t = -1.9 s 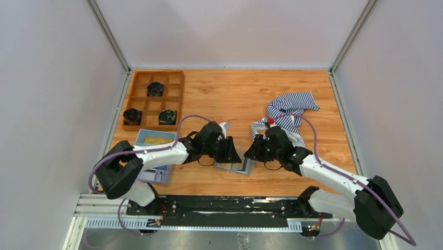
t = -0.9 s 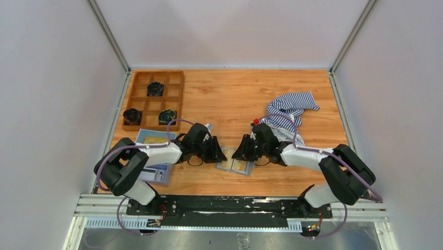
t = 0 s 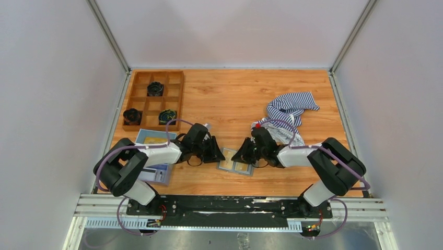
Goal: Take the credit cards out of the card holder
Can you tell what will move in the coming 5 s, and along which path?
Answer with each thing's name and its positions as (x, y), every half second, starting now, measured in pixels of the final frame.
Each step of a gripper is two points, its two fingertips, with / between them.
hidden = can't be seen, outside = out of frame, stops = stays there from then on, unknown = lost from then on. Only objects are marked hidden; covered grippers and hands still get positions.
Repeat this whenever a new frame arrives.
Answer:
blue-grey card holder: (236, 162) (237, 164) (238, 166) (240, 167) (243, 167) (246, 168) (251, 168) (253, 169) (254, 170) (254, 171) (256, 173)
gold credit card: (228, 160) (229, 161) (231, 163) (234, 164) (238, 165) (242, 166) (246, 166) (248, 167) (247, 168) (247, 169) (250, 171)
gold credit card: (243, 164) (243, 166) (244, 167) (247, 168) (250, 169) (254, 170) (258, 170) (260, 171) (261, 172) (261, 172) (263, 175)
robot's left gripper: (220, 160)/(224, 158) (220, 159)/(225, 157) (226, 158)/(231, 157) (230, 158)/(235, 157) (230, 158)/(234, 157) (230, 158)/(234, 157) (229, 158)/(233, 157) (235, 163)/(239, 162) (236, 163)/(240, 163) (237, 166)/(242, 165) (240, 167)/(245, 166)
robot's right gripper: (232, 159)/(233, 159) (235, 160)/(235, 160) (236, 161)/(236, 161) (240, 163)/(240, 163) (246, 164)/(246, 164) (248, 164)/(248, 164) (254, 164)/(254, 164) (255, 165)/(255, 165) (255, 167)/(255, 167) stops

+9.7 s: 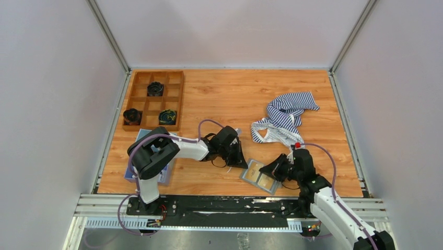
blue-grey card holder: (261, 177) (262, 175) (262, 174) (254, 170) (250, 169) stops
gold credit card: (254, 173) (255, 171) (255, 171) (247, 167) stops
gold credit card: (267, 181) (268, 178) (269, 176) (260, 172) stops
robot's left gripper: (247, 167)/(247, 167) (247, 167)/(247, 167) (247, 166)/(247, 166) (238, 162)/(238, 162) stops
robot's right gripper: (260, 169)/(261, 170) (261, 167)/(261, 167) (262, 165)/(262, 165) (262, 168)/(264, 170) (260, 172)/(262, 174) (260, 169)/(264, 171) (252, 166)/(257, 169) (249, 165)/(252, 167) stops

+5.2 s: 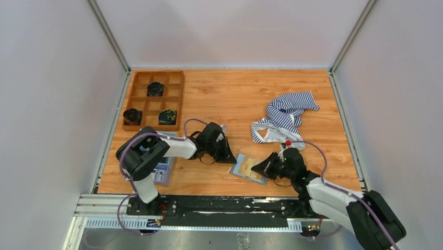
gold credit card: (247, 166) (253, 167) (253, 166) (252, 168) (251, 169) (252, 169) (253, 167) (252, 163) (249, 159) (239, 154) (204, 137)
robot's left gripper: (236, 162)/(236, 162) (236, 162)/(236, 162) (234, 162)/(235, 162) (244, 167)/(245, 167) (245, 168)/(245, 167) (246, 168)/(246, 168) (244, 161)/(249, 160) (241, 159)/(252, 158) (247, 159)/(250, 159) (239, 154)/(239, 154) (180, 132)/(180, 132)
robot's right gripper: (252, 168)/(252, 168) (258, 167)/(258, 167) (258, 165)/(258, 165) (258, 169)/(258, 169) (257, 169)/(258, 170) (254, 169)/(255, 170) (257, 168)/(257, 168) (255, 162)/(255, 162) (251, 159)/(251, 159) (250, 159)/(254, 163) (252, 157)/(261, 159)

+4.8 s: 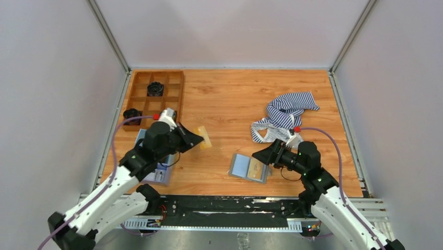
gold credit card: (204, 137) hidden (161, 137) (163, 141) (163, 142) (163, 142) (163, 142) (163, 142) (163, 142) hidden hidden
robot's left gripper: (202, 137)/(202, 137) (158, 135)/(158, 135) (161, 139)/(161, 139) (155, 138)/(155, 138) (153, 143)/(156, 138) (155, 140)/(158, 134) (195, 155)/(203, 151) (232, 161)/(240, 160) (241, 163)/(249, 161) (243, 165)/(250, 164) (246, 167)/(250, 166)
robot's right gripper: (253, 154)/(260, 156) (252, 159)/(261, 161) (251, 157)/(260, 161) (248, 146)/(256, 151) (246, 145)/(254, 150) (248, 147)/(256, 151) (255, 164)/(263, 170) (256, 162)/(263, 168) stops

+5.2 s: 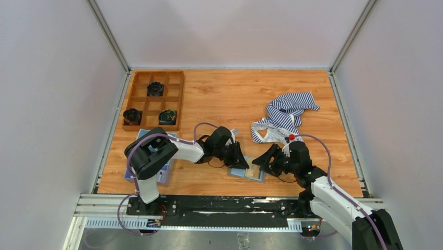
gold credit card: (253, 169) (253, 169) (250, 168) (243, 166) (243, 164) (248, 163) stops
robot's left gripper: (247, 167)/(249, 167) (248, 168)/(248, 168) (243, 167)/(243, 167) (237, 165)/(237, 165) (240, 162)/(240, 162) (243, 163)/(244, 163) stops
robot's right gripper: (253, 162)/(260, 168) (253, 162)/(260, 168) (253, 162)/(260, 168) (253, 162)/(259, 168) (253, 162)/(260, 168) (253, 162)/(260, 168) (254, 163)/(261, 168) (253, 159)/(260, 164) (251, 158)/(258, 164) (245, 159)/(253, 164) (245, 161)/(250, 165)

